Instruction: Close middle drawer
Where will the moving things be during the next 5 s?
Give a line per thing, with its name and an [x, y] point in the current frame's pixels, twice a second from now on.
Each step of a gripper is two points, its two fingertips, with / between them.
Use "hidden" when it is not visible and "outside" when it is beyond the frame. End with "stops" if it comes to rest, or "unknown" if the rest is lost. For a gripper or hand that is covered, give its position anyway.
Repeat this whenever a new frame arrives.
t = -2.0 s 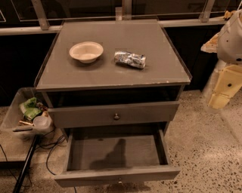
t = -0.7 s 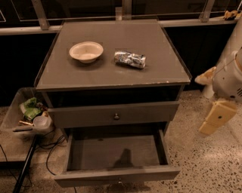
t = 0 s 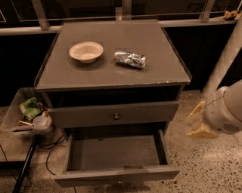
robot gripper: [187, 119]/[186, 135] [179, 126]/[178, 133] [172, 133]/[172, 138] [164, 142]/[163, 147] [155, 153]/[154, 157] [151, 161]/[151, 164] [149, 174]/[149, 177] [149, 179]/[149, 183] [150, 178]/[150, 182] [151, 177]/[151, 181] [149, 177]/[149, 181]

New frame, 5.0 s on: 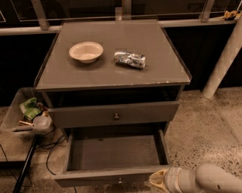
gray wooden drawer with metal knob: [116, 156] [116, 156] [116, 156] [116, 156] [116, 156] [116, 154] [116, 147] [116, 142] [116, 140] [115, 137] [116, 133]
robot gripper: [149, 177]/[149, 181] [147, 177]/[147, 180] [145, 177]/[145, 181] [145, 178]/[145, 182] [145, 178]/[145, 183] [146, 174]/[144, 185] [148, 161]/[143, 191] [138, 157]/[134, 174] [135, 154]/[134, 162] [134, 149]/[134, 152] [136, 143]/[136, 146]

